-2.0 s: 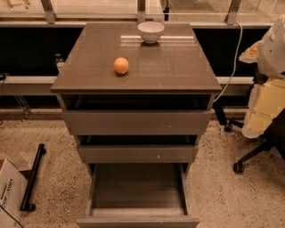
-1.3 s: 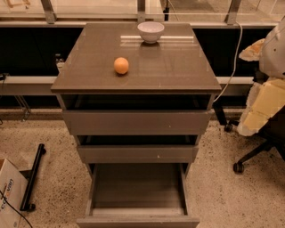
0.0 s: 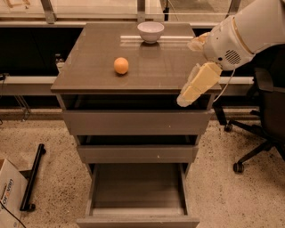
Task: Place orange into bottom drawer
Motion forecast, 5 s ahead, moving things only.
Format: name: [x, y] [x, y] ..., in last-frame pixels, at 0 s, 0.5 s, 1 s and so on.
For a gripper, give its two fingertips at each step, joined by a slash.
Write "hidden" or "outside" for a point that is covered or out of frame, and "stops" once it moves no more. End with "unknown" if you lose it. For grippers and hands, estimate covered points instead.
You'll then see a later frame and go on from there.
orange: [121, 65] [121, 65] [121, 65] [121, 65] [121, 65] [121, 65] [121, 65] [120, 65] [118, 65] [119, 67] [126, 75]
robot gripper: [181, 103]/[188, 45] [176, 101]/[184, 44] [161, 94]/[172, 40] [145, 88]/[159, 42] [130, 81]/[146, 45] [121, 78]/[137, 48] [115, 75]/[129, 55] [115, 73]/[124, 56] [114, 71]/[120, 57] [116, 73]/[119, 60] [122, 83]/[126, 67]

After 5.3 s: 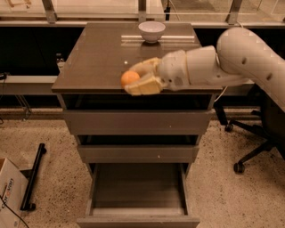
orange: [130, 80] [137, 111] [140, 142] [138, 147] [136, 155] [139, 163] [141, 173] [140, 175] [139, 179] [139, 183] [140, 183]
robot gripper: [127, 90]/[130, 71] [133, 121]/[138, 101] [134, 150]/[141, 132] [133, 155]/[139, 137] [131, 163]/[138, 146] [134, 172]/[139, 155] [137, 181]/[142, 165] [136, 183]/[140, 167] [135, 187]/[140, 172] [135, 190]/[140, 176] [136, 190]/[141, 176]

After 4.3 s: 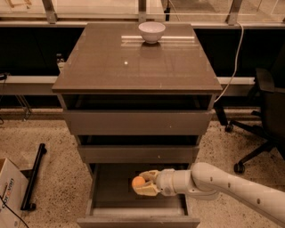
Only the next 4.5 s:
orange: [139, 183] [140, 183] [140, 183] [139, 185] [137, 187] [136, 189] [135, 191] [134, 194] [134, 196] [134, 198]
robot gripper: [135, 191]/[140, 175] [136, 190]/[140, 176] [137, 190]/[141, 176] [135, 192]/[140, 179] [134, 193]/[138, 181] [132, 195]/[137, 183] [132, 197]/[136, 185] [131, 200]/[136, 187] [132, 201]/[136, 190] [132, 203]/[136, 191]

